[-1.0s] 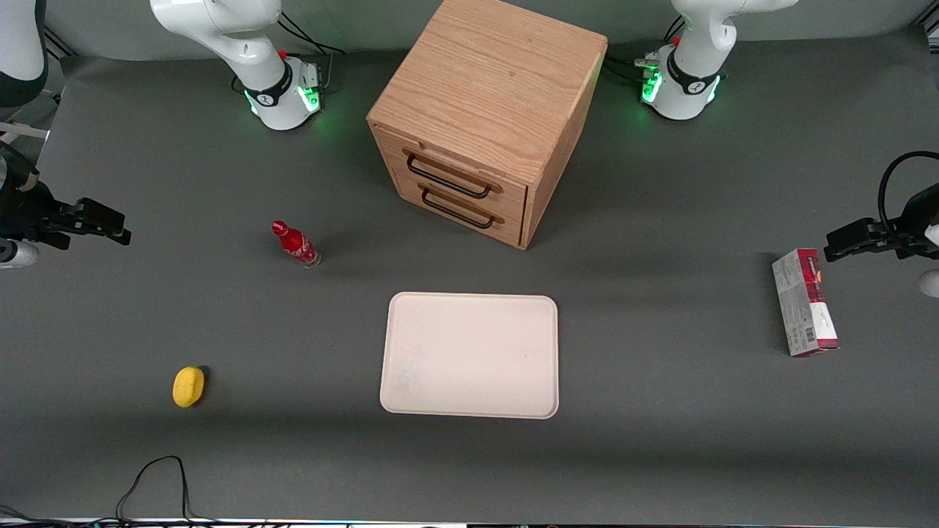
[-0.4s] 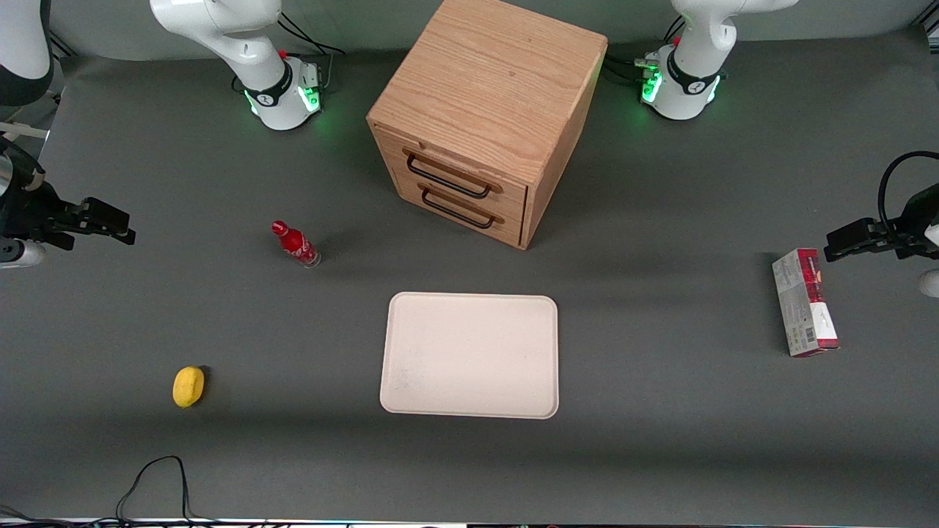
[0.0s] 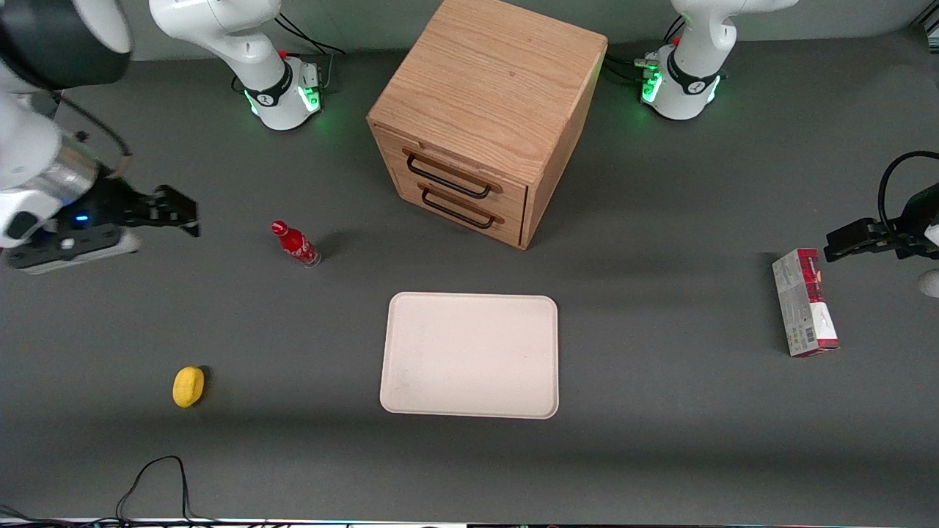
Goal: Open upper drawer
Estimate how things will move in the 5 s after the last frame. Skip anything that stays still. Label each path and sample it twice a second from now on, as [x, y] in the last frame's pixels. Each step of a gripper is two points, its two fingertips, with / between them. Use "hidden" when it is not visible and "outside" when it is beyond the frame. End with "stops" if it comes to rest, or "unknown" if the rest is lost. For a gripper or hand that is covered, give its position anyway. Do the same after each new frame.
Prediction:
upper wooden drawer with black handle: [475, 123] [475, 123] [475, 123] [475, 123] [475, 123] [475, 123] [475, 123] [475, 123] [475, 123] [469, 135] [462, 148]
gripper: [138, 247]/[195, 233] [269, 230]/[320, 202] [356, 206]/[397, 171] [404, 185]/[439, 148] [414, 185]/[443, 143] [415, 189]/[442, 147] [417, 206]/[444, 166] [420, 214]/[445, 176] [423, 221]/[447, 183] [422, 227]/[446, 190] [408, 245]/[435, 209]

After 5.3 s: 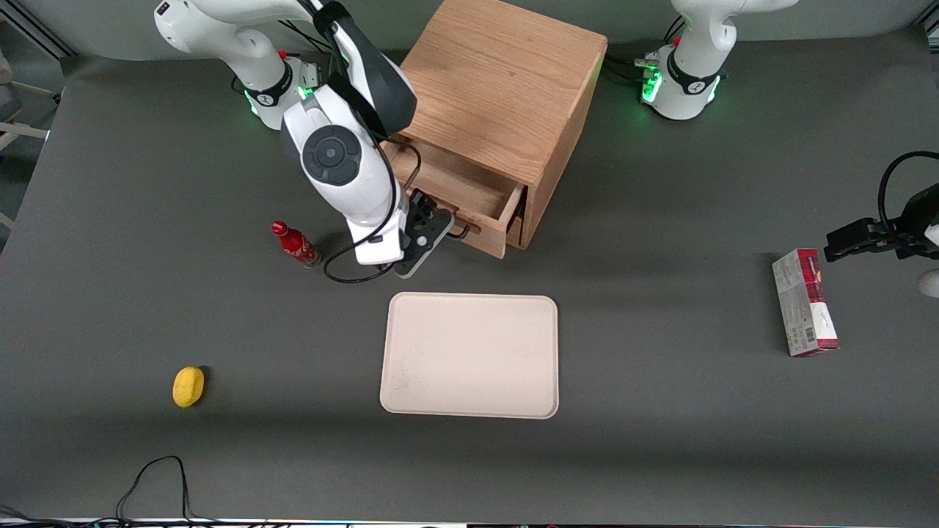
upper wooden drawer with black handle: [458, 157] [448, 175] [439, 192] [431, 207] [424, 220] stops
gripper: [397, 259]/[426, 224] [380, 278]/[413, 244] [366, 297]/[401, 264] [355, 317]/[391, 285] [344, 331]/[382, 299] [336, 337]/[375, 303] [272, 329]/[321, 294] [161, 292]/[220, 278] [68, 268]/[127, 263] [72, 256]/[128, 252] [72, 256]/[128, 252]

